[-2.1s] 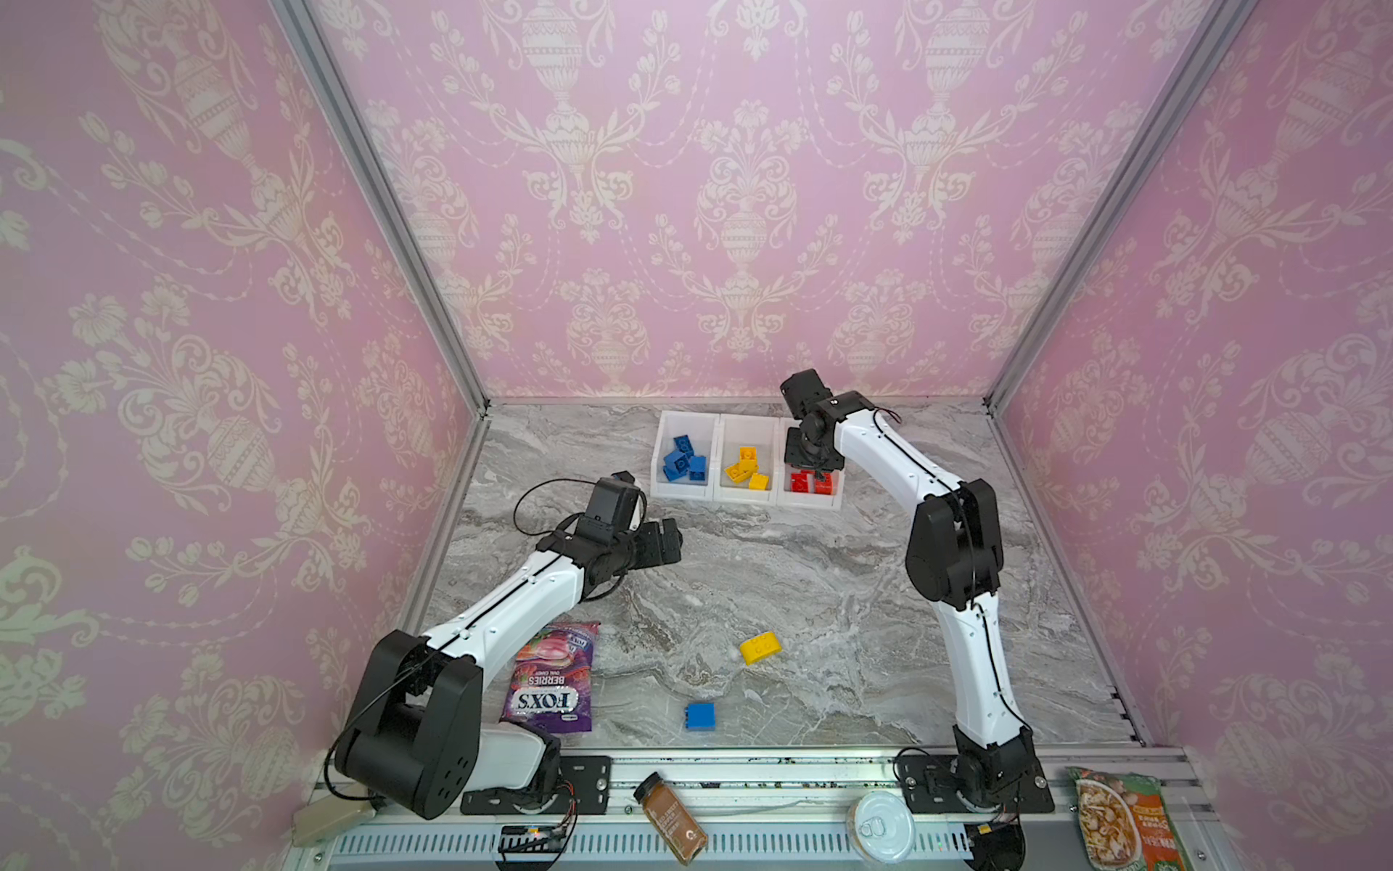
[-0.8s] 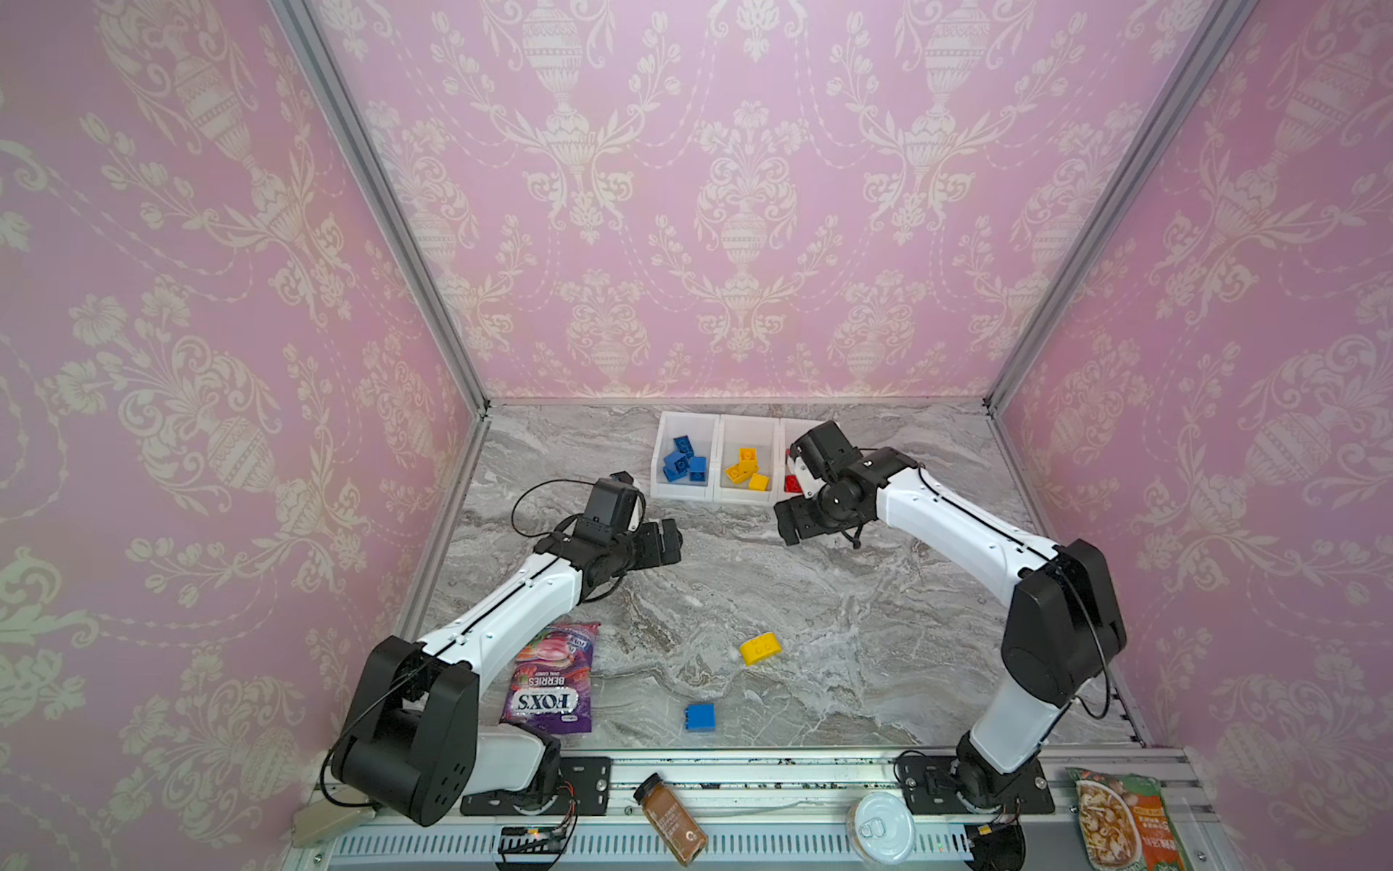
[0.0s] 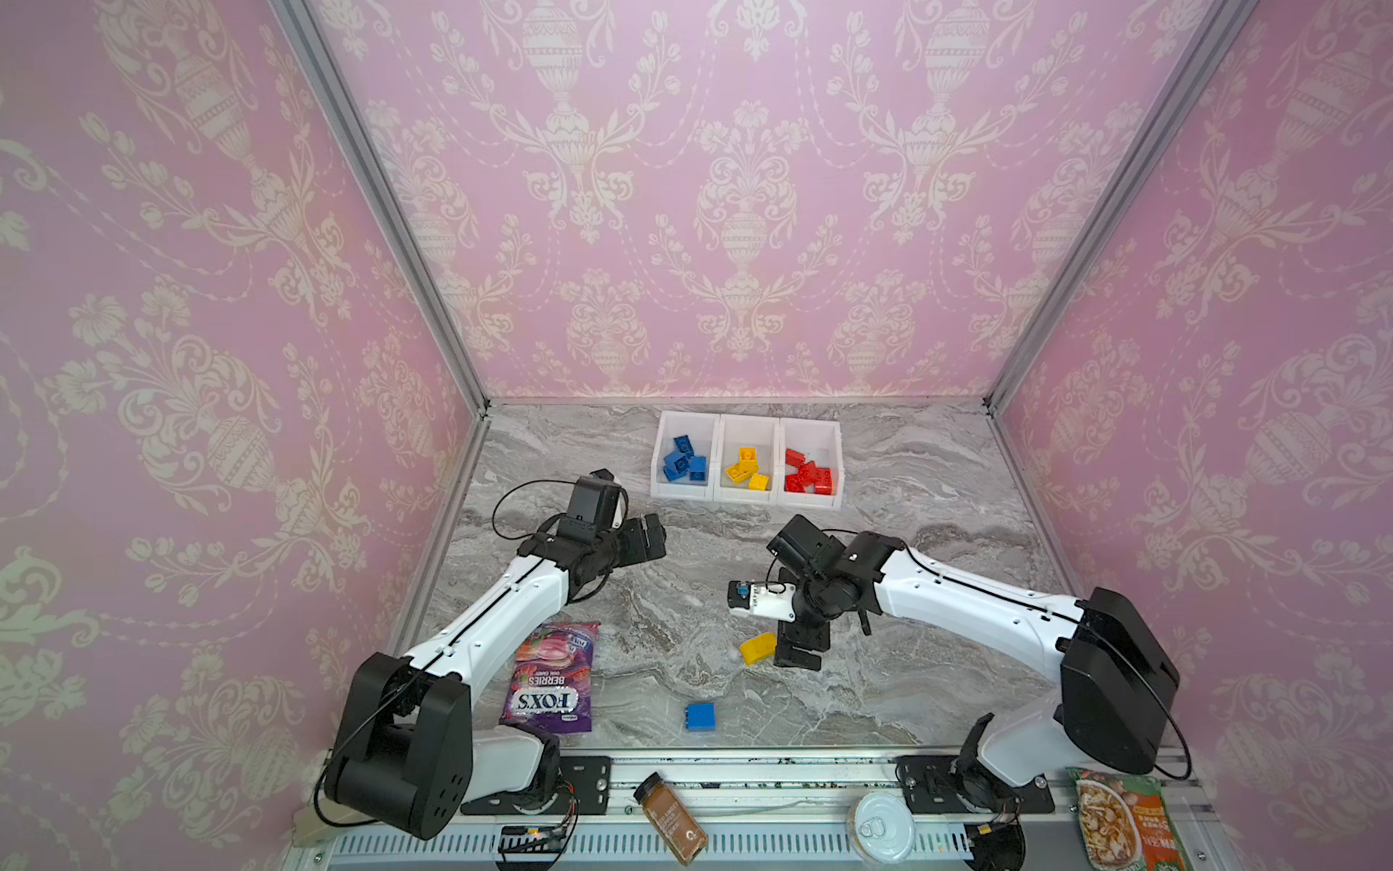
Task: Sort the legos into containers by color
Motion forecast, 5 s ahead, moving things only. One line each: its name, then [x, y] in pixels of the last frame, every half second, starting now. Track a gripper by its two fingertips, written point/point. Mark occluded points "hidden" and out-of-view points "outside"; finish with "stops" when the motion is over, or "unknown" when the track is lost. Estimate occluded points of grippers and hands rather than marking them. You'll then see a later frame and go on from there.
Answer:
yellow lego brick: [760, 647] [760, 647] [759, 648] [757, 648] [756, 643] [755, 640] [755, 640] [755, 630] [754, 563] [747, 496] hidden
robot's right gripper: [778, 664]/[780, 605] [761, 656]/[750, 604] [762, 671]/[751, 625] [763, 659]/[758, 631] [762, 653]/[759, 630] [764, 640]/[763, 613] [757, 653]/[755, 620] [757, 643]/[756, 626] [752, 568]/[755, 552] [740, 489]/[747, 476] [743, 460]/[752, 448]

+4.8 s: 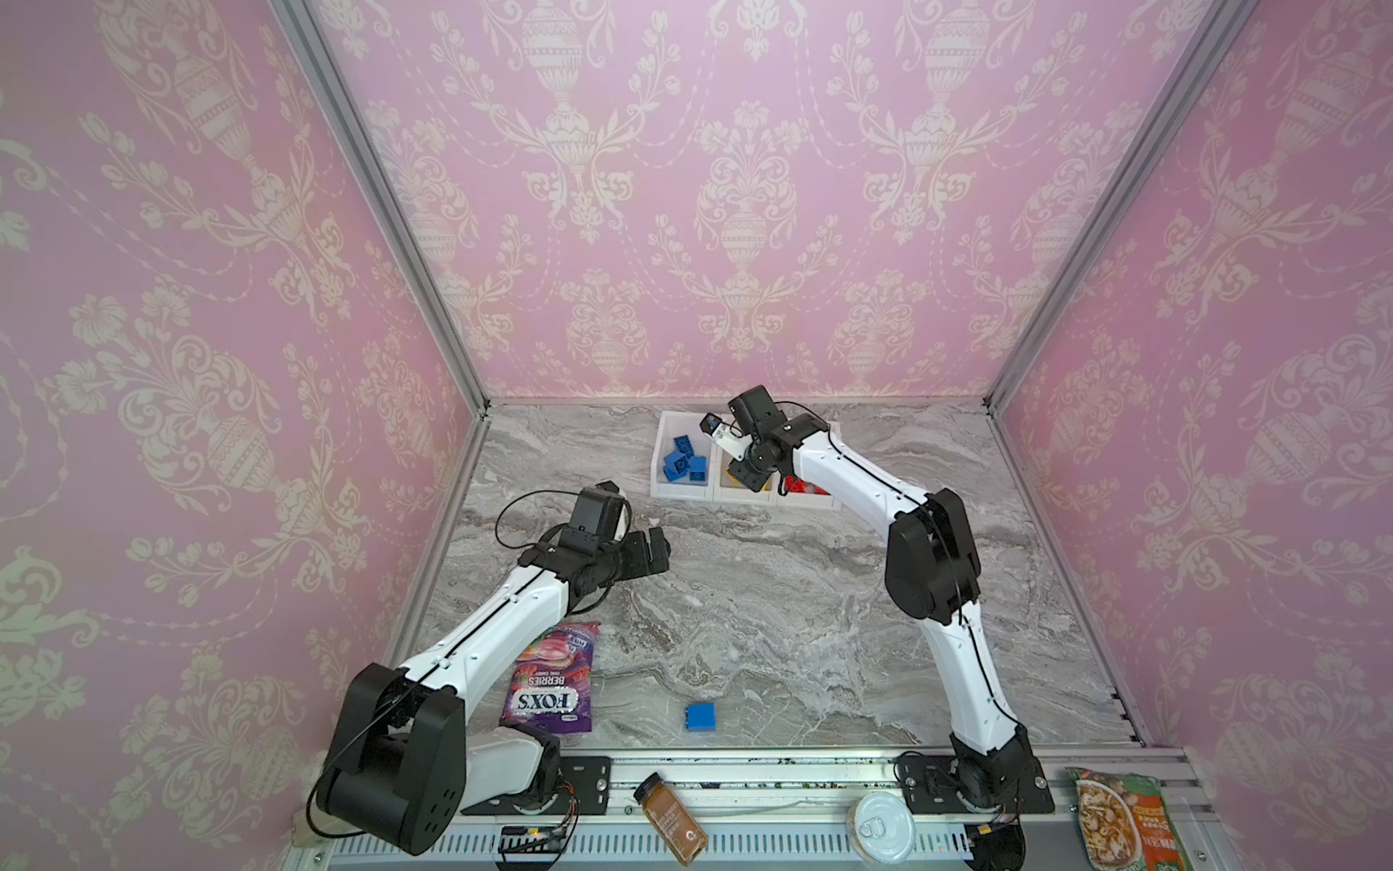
robot's left gripper: [619, 561]/[669, 549] [626, 566]/[677, 557] [636, 579]/[688, 573] [655, 626]/[711, 629] [651, 667]/[709, 666] [671, 703]/[728, 703] [676, 715]/[726, 712] [688, 717]/[722, 715] [691, 717]/[719, 716] [680, 648]/[707, 644] [672, 508]/[697, 504]
robot's right gripper: [742, 470]/[751, 458] [740, 456]/[765, 429] [738, 449]/[771, 419] [756, 516]/[797, 490] [770, 591]/[812, 580] [775, 607]/[814, 598] [781, 619]/[817, 613] [781, 618]/[817, 612] stops

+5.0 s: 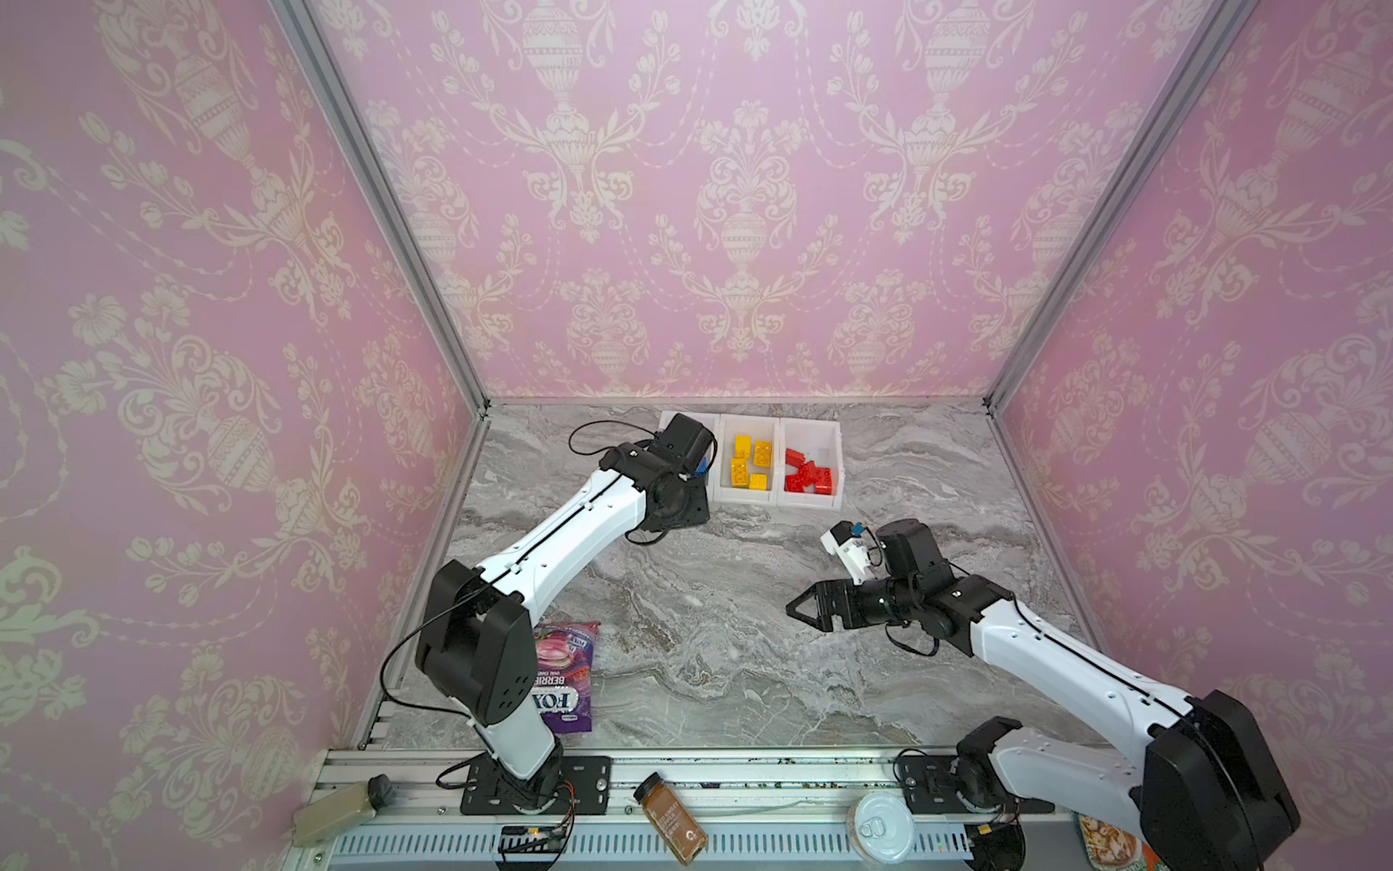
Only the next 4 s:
robot's left gripper: [671, 518]/[696, 513] [680, 418]/[702, 415] [670, 453]/[691, 452] [658, 439]/[702, 437] [635, 453]/[687, 452] [564, 490]/[620, 485] [517, 519]/[575, 509] [519, 530]/[571, 519] [520, 533]/[573, 522]
robot's right gripper: [787, 610]/[821, 606] [787, 607]/[821, 605] [793, 607]/[828, 605] [793, 600]/[829, 598] [814, 555]/[857, 552] [857, 508]/[907, 504] [880, 512]/[932, 510] [876, 516]/[926, 513] [876, 523]/[927, 519]

